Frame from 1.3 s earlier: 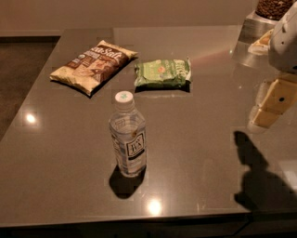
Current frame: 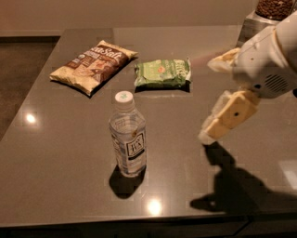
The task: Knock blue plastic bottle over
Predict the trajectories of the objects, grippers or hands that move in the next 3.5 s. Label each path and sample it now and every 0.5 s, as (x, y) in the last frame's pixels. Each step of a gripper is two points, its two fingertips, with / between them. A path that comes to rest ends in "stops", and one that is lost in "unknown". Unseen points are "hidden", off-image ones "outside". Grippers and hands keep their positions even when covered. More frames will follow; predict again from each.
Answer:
clear plastic bottle with white cap: (129, 137) (129, 137) (129, 137) (135, 128) (142, 119) (164, 108) (179, 106) (185, 110)
robot gripper: (203, 140)/(208, 65) (167, 156)/(174, 79) (131, 172)/(139, 94) (131, 152)/(140, 94) (130, 133)/(142, 94) (152, 122)/(158, 90) (170, 120)/(174, 91) (178, 125)/(181, 99)

